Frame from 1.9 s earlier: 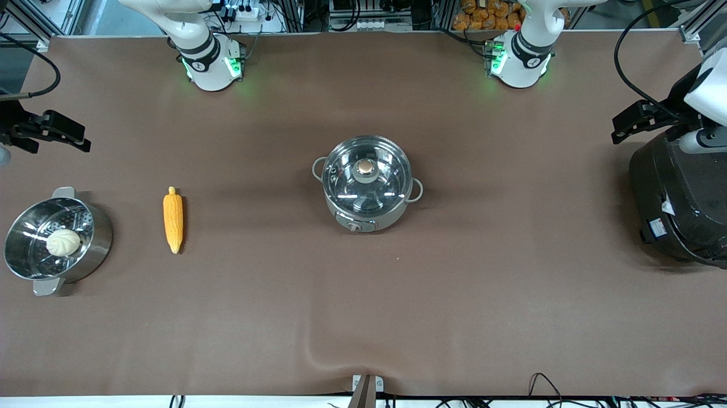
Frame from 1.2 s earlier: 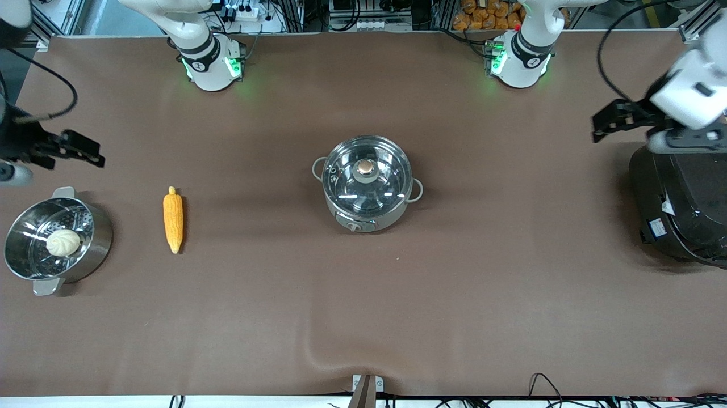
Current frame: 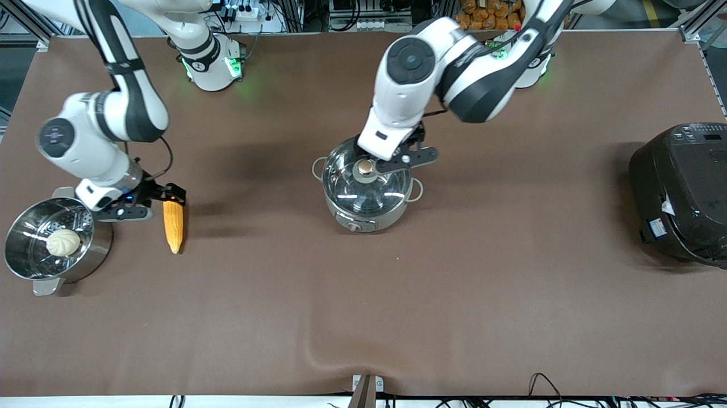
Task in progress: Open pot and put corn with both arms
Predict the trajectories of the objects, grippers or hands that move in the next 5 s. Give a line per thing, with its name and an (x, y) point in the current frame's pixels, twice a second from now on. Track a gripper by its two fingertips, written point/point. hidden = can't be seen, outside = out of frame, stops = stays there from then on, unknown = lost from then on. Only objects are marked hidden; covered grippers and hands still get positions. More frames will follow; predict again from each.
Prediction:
yellow corn cob: (173, 220) (173, 220) (173, 220) (171, 219) (165, 217) (177, 211) (209, 205) (239, 201) (291, 193) (353, 184) (367, 182)
glass pot lid with knob: (367, 176) (367, 176) (367, 176) (367, 176) (367, 176) (367, 176) (367, 176) (412, 182) (464, 199) (513, 218) (524, 220)
robot's left gripper: (366, 156)/(401, 147) (351, 164)/(384, 155) (345, 167)/(377, 160) (349, 171)/(378, 163) (353, 174)/(378, 167) (355, 173)/(375, 167) (357, 173)/(373, 167) (386, 175)/(405, 168) (496, 203)/(517, 198) (525, 218)/(544, 216) (519, 226)/(536, 224)
robot's right gripper: (152, 205)/(183, 203) (164, 208)/(194, 205) (154, 216)/(184, 212) (163, 223)/(185, 220) (161, 222)/(175, 219) (168, 213)/(181, 211) (208, 205)/(221, 204) (229, 201)/(243, 202) (305, 183)/(318, 185) (360, 176)/(372, 178) (355, 177)/(374, 179)

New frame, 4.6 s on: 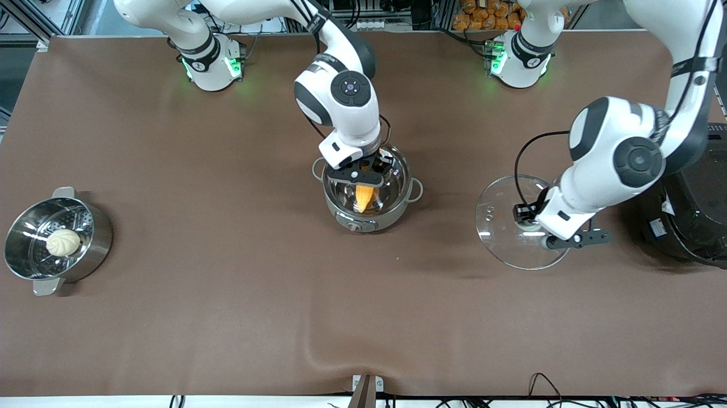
robot's left gripper: (520, 220)/(539, 217) (518, 223)/(534, 221) (516, 215)/(532, 213) (530, 214)/(545, 212) (528, 223)/(559, 219) (564, 215)/(606, 210) (587, 192)/(632, 186) (593, 188)/(638, 182) (599, 176)/(645, 170) (599, 167)/(648, 162) (596, 166)/(645, 160)
robot's right gripper: (362, 174)/(375, 175) (349, 177)/(374, 181) (311, 180)/(345, 189) (199, 202)/(238, 210) (114, 190)/(155, 199) (54, 184)/(96, 188) (57, 167)/(100, 171) (42, 145)/(89, 148) stops

